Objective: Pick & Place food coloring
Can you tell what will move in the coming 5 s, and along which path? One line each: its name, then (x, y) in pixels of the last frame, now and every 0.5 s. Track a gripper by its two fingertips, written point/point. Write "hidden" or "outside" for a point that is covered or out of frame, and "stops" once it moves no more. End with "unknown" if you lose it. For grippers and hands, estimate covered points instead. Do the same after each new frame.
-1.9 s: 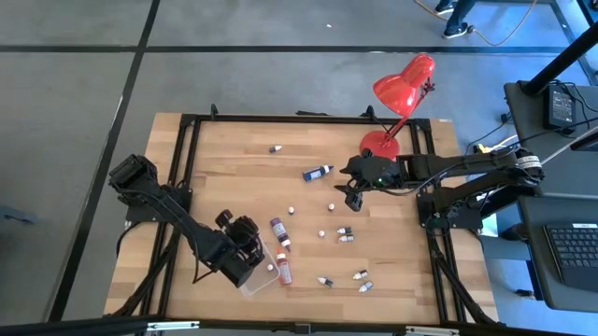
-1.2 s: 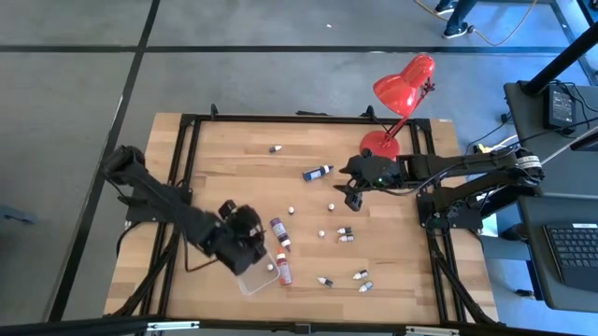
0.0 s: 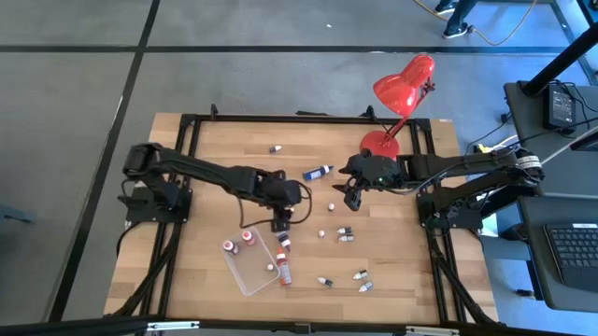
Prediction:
robot's left gripper: (292, 200)/(293, 213) (290, 207)/(292, 216) (292, 204)/(293, 209) (292, 207)/(292, 212) (291, 208)/(291, 212) (293, 211)/(293, 213) (287, 247)/(287, 250) (266, 273)/(267, 275) (266, 271)/(268, 275) (263, 273)/(266, 278) (271, 267)/(274, 273)

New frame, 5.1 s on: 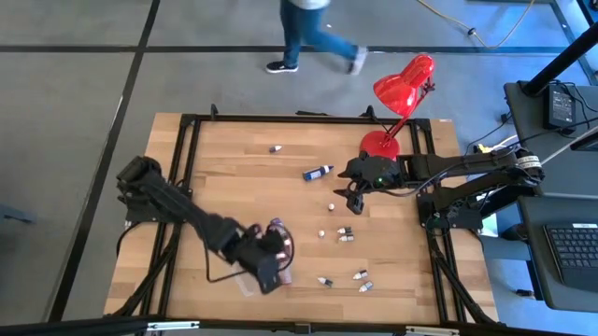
large purple food coloring bottle: (280, 233) (280, 233) (280, 233) (280, 233) (280, 233) (280, 233) (283, 230) (285, 227) (276, 236) (261, 256) (251, 266)
robot's left gripper: (278, 258)/(280, 264) (314, 221)/(315, 229) (312, 225)/(311, 237) (292, 231)/(285, 239) (290, 233)/(281, 240) (289, 229)/(281, 235) (295, 228)/(290, 234) (302, 214)/(301, 223) (278, 227)/(283, 237) (264, 252)/(269, 261) (248, 261)/(253, 269)

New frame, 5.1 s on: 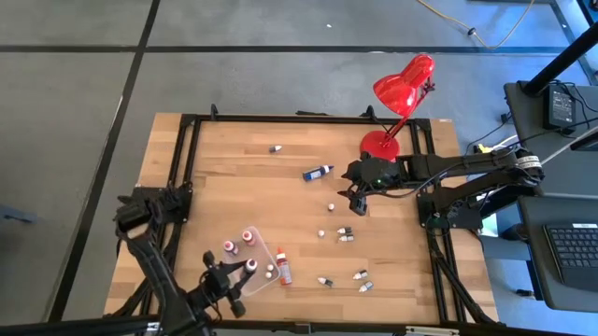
large purple food coloring bottle: (249, 268) (253, 267) (260, 246) (262, 242) (264, 239) (264, 238) (264, 238) (261, 241) (256, 245) (251, 249) (250, 248)
robot's left gripper: (249, 261)/(254, 270) (253, 260)/(258, 268) (258, 242)/(264, 249) (261, 236)/(267, 244) (263, 231)/(270, 239) (264, 230)/(271, 239) (264, 230)/(271, 240) (248, 244)/(257, 257) (238, 230)/(247, 243) (240, 227)/(250, 239) (240, 227)/(250, 239)
robot's right gripper: (338, 193)/(342, 178) (331, 197)/(334, 181) (306, 230)/(300, 212) (281, 240)/(273, 222) (272, 244)/(264, 226) (268, 241)/(263, 228) (268, 238)/(265, 230) (269, 232)/(266, 223) (255, 247)/(252, 238) (251, 254)/(248, 246) (250, 253)/(247, 244)

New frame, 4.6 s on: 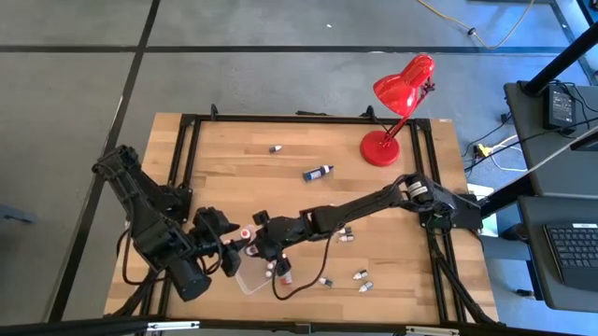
robot's left gripper: (240, 227)/(250, 239) (240, 227)/(250, 239) (240, 227)/(250, 240) (240, 227)/(250, 241) (250, 252)/(259, 266) (257, 262)/(268, 273) (253, 252)/(266, 260) (249, 248)/(261, 256) (247, 244)/(260, 251) (261, 229)/(272, 239) (280, 207)/(288, 222)
robot's right gripper: (251, 254)/(248, 247) (250, 252)/(246, 243) (247, 251)/(243, 242) (238, 240)/(236, 230) (272, 225)/(270, 214) (304, 194)/(306, 183) (312, 187)/(315, 176) (312, 187)/(315, 176) (313, 187)/(315, 176) (324, 196)/(325, 185) (326, 225)/(324, 215)

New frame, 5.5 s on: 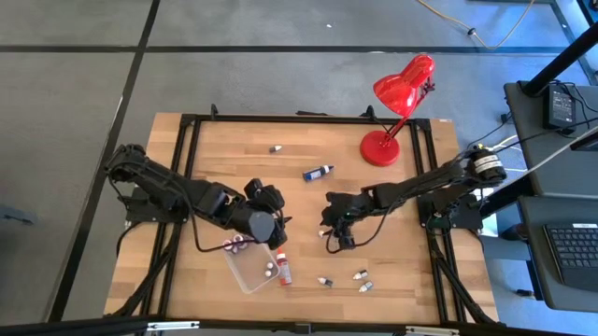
small white-capped dropper bottle: (321, 233) (320, 235) (319, 236) (319, 235) (307, 211) (307, 231) (309, 240) (311, 244) (304, 256) (300, 264) hidden
robot's left gripper: (284, 203)/(291, 218) (283, 209)/(290, 223) (282, 210)/(290, 224) (281, 213)/(289, 227) (283, 223)/(291, 238) (301, 244)/(307, 260) (308, 240)/(314, 254) (313, 241)/(316, 249) (313, 245)/(315, 251) (279, 270)/(281, 275) (258, 287)/(261, 291)
robot's right gripper: (323, 235)/(321, 226) (321, 239)/(319, 231) (319, 241)/(317, 234) (318, 239)/(317, 236) (306, 211)/(305, 207) (311, 234)/(309, 230) (312, 242)/(310, 238) (314, 243)/(312, 239) (315, 244)/(312, 237) (325, 213)/(323, 200) (327, 203)/(327, 192)

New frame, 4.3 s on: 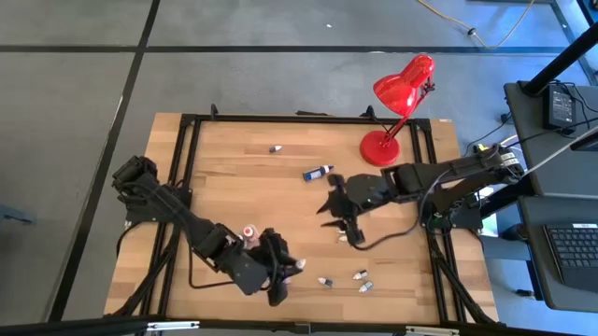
small white-capped dropper bottle: (300, 264) hidden hidden hidden hidden hidden hidden (256, 273) stops
robot's left gripper: (300, 266)/(301, 271) (262, 285)/(265, 288) (260, 285)/(263, 288) (256, 275)/(259, 278) (257, 273)/(261, 277) (255, 274)/(260, 280) (260, 237)/(266, 246) (283, 164)/(285, 173) (279, 143)/(282, 151) stops
robot's right gripper: (321, 225)/(318, 213) (327, 206)/(326, 194) (324, 199)/(324, 188) (324, 198)/(324, 187) (322, 192)/(323, 182) (322, 194)/(323, 184) (321, 194)/(323, 184) (318, 195)/(322, 185) (319, 192)/(322, 183) stops

